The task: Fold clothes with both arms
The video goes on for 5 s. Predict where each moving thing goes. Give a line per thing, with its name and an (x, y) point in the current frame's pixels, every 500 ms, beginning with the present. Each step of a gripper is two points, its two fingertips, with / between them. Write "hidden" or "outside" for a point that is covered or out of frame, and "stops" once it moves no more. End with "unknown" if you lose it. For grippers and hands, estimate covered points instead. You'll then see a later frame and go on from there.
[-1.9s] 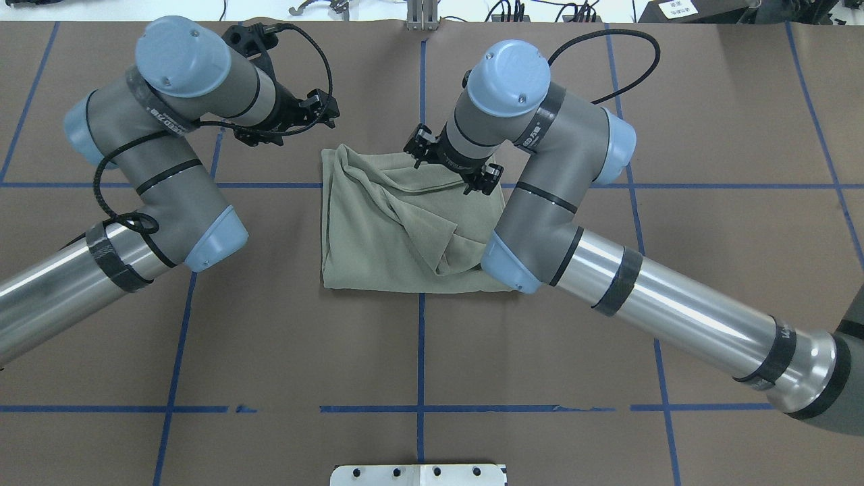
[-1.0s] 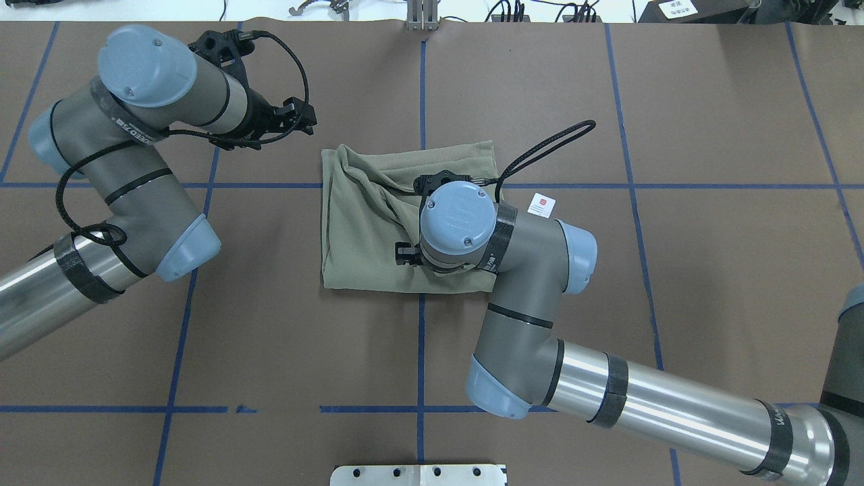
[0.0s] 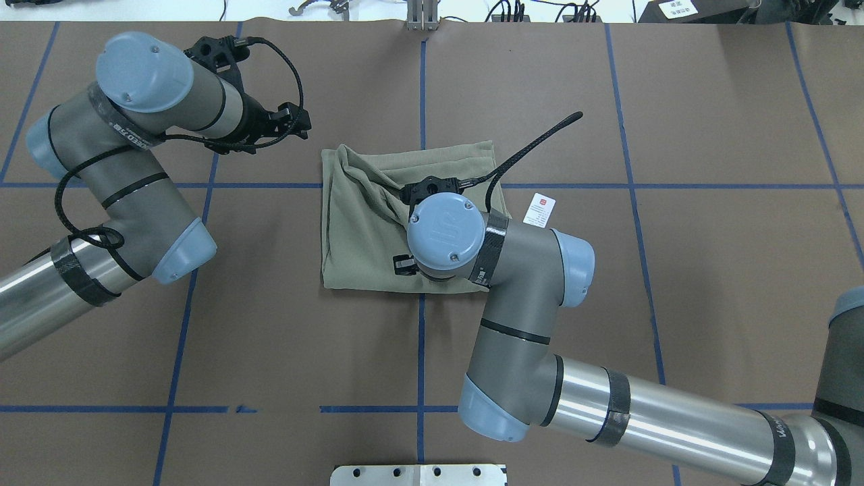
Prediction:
robot's right gripper: (424, 269)/(451, 265) (430, 269)/(447, 266) (440, 267)/(440, 267) (447, 252)/(447, 252) (459, 231)/(463, 230) (431, 257)/(455, 250) (421, 268)/(448, 260) (433, 267)/(438, 265) (438, 254)/(439, 254) (461, 208)/(462, 207) (477, 189)/(478, 189)

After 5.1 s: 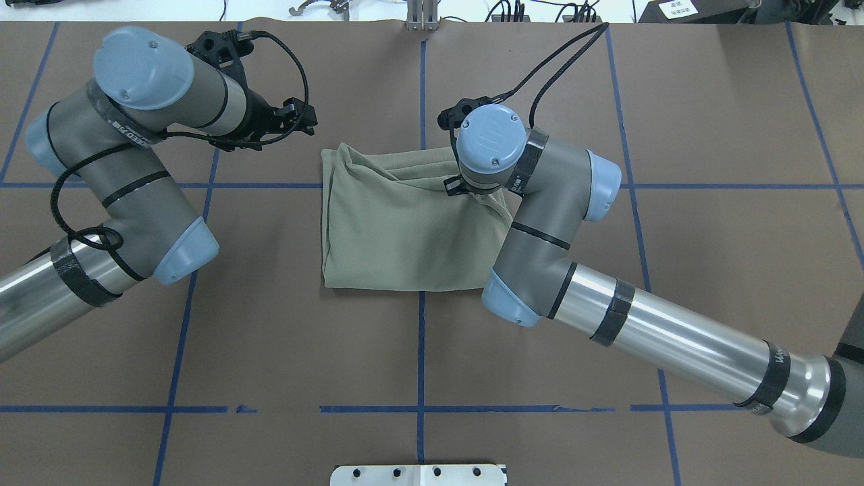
robot's left gripper: (262, 144)/(310, 130) (262, 144)/(310, 130) (258, 142)/(305, 129) (188, 114)/(238, 112) (25, 91)/(76, 109) outside outside outside outside stops
robot's right gripper: (479, 187)/(480, 186) (482, 179)/(484, 178) (475, 168)/(514, 157) (536, 133)/(583, 124) (699, 110)/(745, 99) outside outside outside outside outside outside

